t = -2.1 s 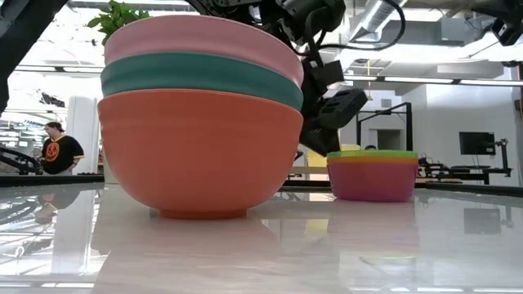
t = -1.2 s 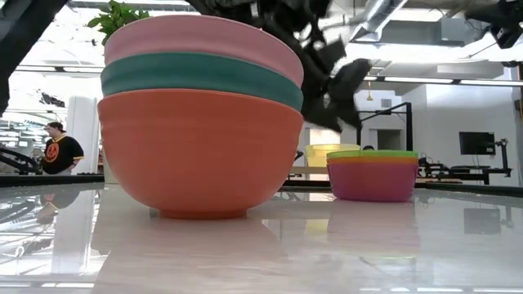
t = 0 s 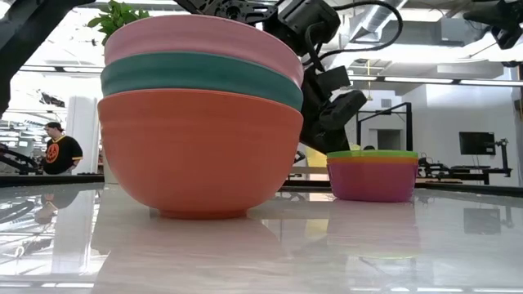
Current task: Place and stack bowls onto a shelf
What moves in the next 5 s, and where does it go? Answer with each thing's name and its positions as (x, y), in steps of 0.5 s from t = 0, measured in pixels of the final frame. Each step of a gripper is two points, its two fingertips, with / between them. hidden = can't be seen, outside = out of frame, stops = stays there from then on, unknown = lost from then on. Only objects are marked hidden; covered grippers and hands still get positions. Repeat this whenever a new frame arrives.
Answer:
translucent green bowl: (373, 171) (371, 171) (378, 156) (396, 126) (392, 100) (355, 105) (333, 128) (331, 145) (332, 150) stops
translucent orange bowl: (373, 177) (371, 177) (378, 162) (368, 155) (344, 174) stops
translucent purple bowl: (373, 182) (371, 182) (377, 167) (368, 161) (344, 179) stops
robot's left gripper: (341, 159)/(350, 160) (343, 161)/(344, 161) (348, 153)/(348, 153) (365, 117)/(365, 117) (366, 99)/(366, 99) (326, 95)/(326, 95) (317, 123)/(317, 123) (311, 135)/(311, 135) (314, 128)/(325, 125) (325, 96)/(340, 89) (347, 36)/(359, 21)
robot's right gripper: outside/(464, 19) (473, 1)/(464, 20) (472, 1)/(463, 20) (471, 3)/(463, 22) (471, 5)/(463, 23) (471, 11)/(463, 29) (468, 13)/(462, 31) (466, 15)/(461, 32) (466, 15)/(461, 32) (466, 15)/(461, 32) (461, 26)/(455, 44)

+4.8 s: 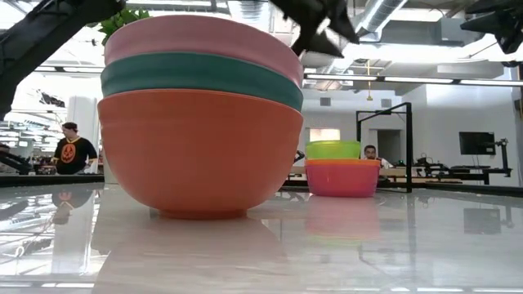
translucent orange bowl: (342, 176) (342, 176) (342, 176) (342, 176) (342, 176) (342, 176) (342, 176) (342, 176) (343, 176) (356, 176) (377, 176)
translucent purple bowl: (342, 180) (342, 180) (342, 180) (342, 180) (342, 180) (342, 180) (342, 180) (342, 180) (343, 180) (356, 181) (377, 181)
robot's left gripper: (347, 55)/(360, 43) (348, 22)/(363, 3) (319, 13)/outside outside outside (301, 35)/(320, 25) (307, 109)/(326, 102) (313, 38)/(332, 18) outside outside outside
robot's right gripper: (466, 12)/(460, 30) (438, 55)/(435, 72) (390, 77)/(390, 91) (365, 104)/(369, 113) (376, 119)/(386, 126) (382, 126)/(393, 132) (398, 120)/(411, 128) (364, 134)/(375, 139) (357, 149)/(370, 156) (354, 161)/(373, 170) (388, 178)/(411, 193)

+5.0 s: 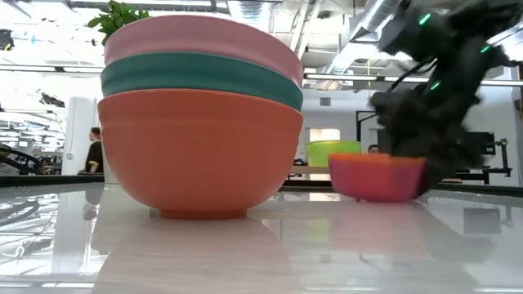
translucent orange bowl: (377, 176) (425, 176) (464, 177) (464, 177) (464, 177) (464, 177) (464, 177) (464, 177) (464, 177) (463, 177) (460, 178)
translucent purple bowl: (377, 181) (425, 186) (464, 189) (464, 189) (464, 189) (464, 189) (464, 189) (464, 189) (464, 189) (463, 189) (460, 188)
robot's left gripper: outside outside (372, 21)/outside (384, 128)/(404, 110) (377, 133)/(388, 127) (382, 124)/(396, 115) (368, 103)/(383, 89) (346, 54)/(356, 35) (323, 6)/outside (311, 7)/outside (309, 9)/outside
robot's right gripper: (388, 178)/(411, 193) (399, 97)/(420, 118) outside/(462, 6) outside outside outside outside/(476, 2) (507, 46)/(516, 76) (500, 105)/(515, 124) (496, 152)/(508, 160) (422, 154)/(438, 152)

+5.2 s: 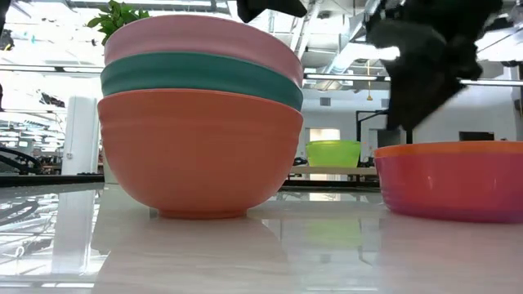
translucent orange bowl: (458, 178) (458, 178) (458, 178) (455, 177) (451, 176) (438, 173) (407, 161) (391, 131) (381, 113) (368, 91) (351, 93)
translucent purple bowl: (458, 187) (458, 187) (458, 187) (455, 186) (451, 185) (438, 182) (407, 169) (389, 143) (368, 156) (335, 178) (348, 180)
robot's left gripper: (306, 12)/outside (317, 22)/(328, 4) (377, 83)/(395, 68) (386, 141)/(407, 134) (384, 158)/(400, 155) (374, 167)/(374, 167) (366, 156)/(366, 156) (360, 109)/(360, 109) (357, 107)/(357, 107) (342, 86)/(342, 86) (326, 87)/(326, 87)
robot's right gripper: (390, 127)/(407, 128) (415, 20)/(431, 43) outside/(464, 27) (446, 1)/(461, 28) (446, 0)/(461, 27) (446, 0)/(461, 27) (450, 0)/(466, 28) outside/(477, 22) outside/(503, 11) stops

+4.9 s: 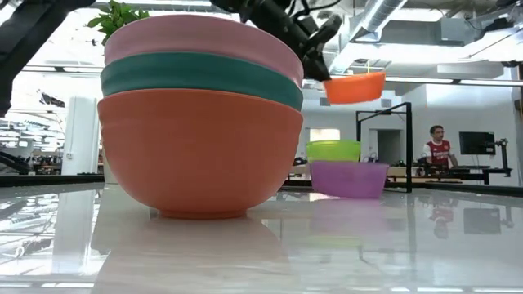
translucent orange bowl: (355, 88) (337, 111) (332, 133) (328, 138) (328, 139) (328, 145) (328, 149) stops
translucent purple bowl: (349, 180) (346, 180) (346, 180) (346, 180) (346, 180) (346, 180) (346, 180) (346, 180) (346, 180) (346, 180) (318, 180)
robot's left gripper: (331, 81)/(331, 81) (317, 106)/(317, 106) (314, 121)/(314, 121) (306, 125)/(314, 121) (317, 107)/(317, 107) (319, 129)/(319, 129) (343, 83)/(343, 83) (350, 83)/(352, 77) (347, 138)/(348, 136) (336, 165)/(336, 166) (324, 179)/(324, 179)
robot's right gripper: outside/(503, 10) outside/(495, 14) outside/(490, 21) outside/(484, 26) (464, 4)/(480, 30) (467, 8)/(483, 33) (469, 10)/(484, 34) (495, 6)/(506, 33) (500, 6)/(512, 34) stops

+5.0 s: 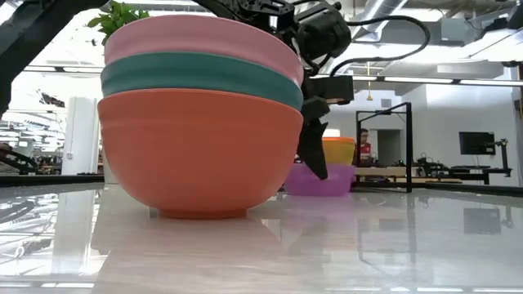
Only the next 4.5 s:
translucent purple bowl: (318, 180) (355, 144) (355, 89) (327, 88) (324, 125) (325, 134) (326, 145) stops
robot's left gripper: (324, 179)/(324, 179) (367, 126)/(367, 126) (374, 48)/(374, 48) (340, 81)/(340, 81) (338, 122)/(338, 122) (339, 125)/(341, 126) (338, 103)/(343, 103) (269, 99)/(272, 100) (260, 136)/(260, 136) (276, 137)/(276, 137)
robot's right gripper: (502, 3)/(513, 32) (503, 2)/(514, 32) (502, 2)/(514, 32) (495, 5)/(507, 34) (495, 7)/(508, 35) (495, 11)/(507, 37) (495, 14)/(507, 39) (490, 17)/(502, 41) (499, 8)/(510, 36) (498, 12)/(509, 38)

